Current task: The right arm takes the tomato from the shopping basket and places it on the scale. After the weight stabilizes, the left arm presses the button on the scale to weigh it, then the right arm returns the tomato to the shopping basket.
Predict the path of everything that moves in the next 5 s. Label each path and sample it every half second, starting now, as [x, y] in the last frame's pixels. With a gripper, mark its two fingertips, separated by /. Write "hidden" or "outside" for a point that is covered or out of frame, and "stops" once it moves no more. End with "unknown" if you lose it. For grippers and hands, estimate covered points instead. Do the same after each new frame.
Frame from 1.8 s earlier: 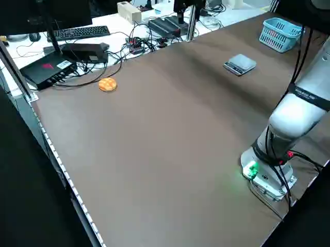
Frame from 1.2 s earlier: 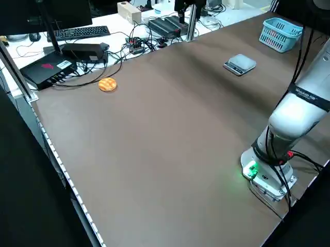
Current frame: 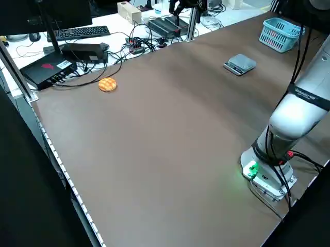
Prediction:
red tomato: hidden hidden hidden hidden hidden [279, 25] [282, 20] [280, 17] [267, 27] [260, 36] [253, 46]
left gripper: [177, 25]/[199, 23] [177, 21]/[200, 22] [179, 22]/[201, 23] [182, 24]/[202, 26] [185, 26]/[203, 29] [186, 27]/[203, 30] [187, 28]/[203, 31] [189, 27]/[205, 31] [192, 27]/[208, 30] stops
right gripper: [276, 14]/[285, 17] [274, 23]/[282, 27] [273, 27]/[281, 30] [274, 28]/[281, 31] [275, 29]/[281, 32] [275, 26]/[281, 29] [279, 19]/[284, 21] [278, 17]/[283, 16] [267, 25]/[270, 25] [261, 34]/[264, 35] [254, 43]/[258, 45]

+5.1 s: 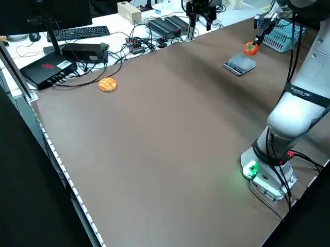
left gripper: [193, 27]/[208, 30] [194, 28]/[209, 31] [195, 29]/[210, 32] [197, 29]/[211, 33] [198, 31]/[212, 34] [199, 32]/[213, 35] [205, 35]/[217, 37] [220, 40]/[226, 40] [231, 46]/[233, 43] [233, 54]/[235, 52] [234, 61]/[236, 59]

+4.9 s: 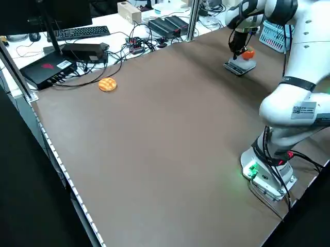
left gripper: [234, 60]/[236, 58] [234, 64]/[236, 62] [235, 68]/[237, 66] [235, 68]/[237, 67] [236, 68]/[238, 67] [235, 65]/[237, 63] [235, 62]/[237, 60] [225, 51]/[230, 52] [208, 36]/[219, 40] [195, 27]/[211, 32] [188, 25]/[206, 28]

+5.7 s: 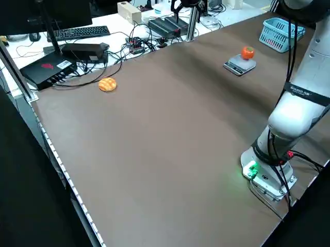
red tomato: [248, 53] [248, 53] [248, 53] [248, 53] [248, 53] [248, 53] [248, 53] [248, 53] [248, 53] [249, 50] [250, 42]
left gripper: [177, 23]/[199, 23] [180, 18]/[200, 19] [184, 13]/[202, 14] [183, 16]/[201, 16] [185, 16]/[202, 15] [191, 13]/[209, 10] [196, 11]/[213, 7] stops
right gripper: outside outside outside outside [260, 30]/[264, 31] [255, 40]/[258, 42] [250, 48]/[254, 50] [248, 50]/[254, 53] [248, 50]/[253, 53] [248, 46]/[254, 49] [250, 39]/[255, 41]

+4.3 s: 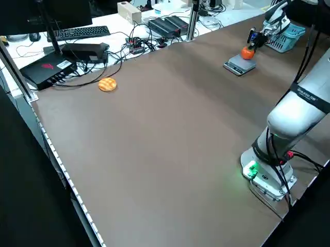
red tomato: [248, 53] [249, 46] [250, 38] [257, 31] [268, 24] [279, 17] hidden hidden hidden hidden hidden
right gripper: [247, 49]/[253, 52] [249, 42]/[254, 45] [250, 35]/[255, 37] [257, 28]/[262, 30] [268, 22]/[272, 23] [278, 17]/[283, 17] [278, 21]/[283, 22] [276, 27]/[281, 30] [275, 29]/[281, 31] [274, 28]/[281, 30] [274, 24]/[282, 24]

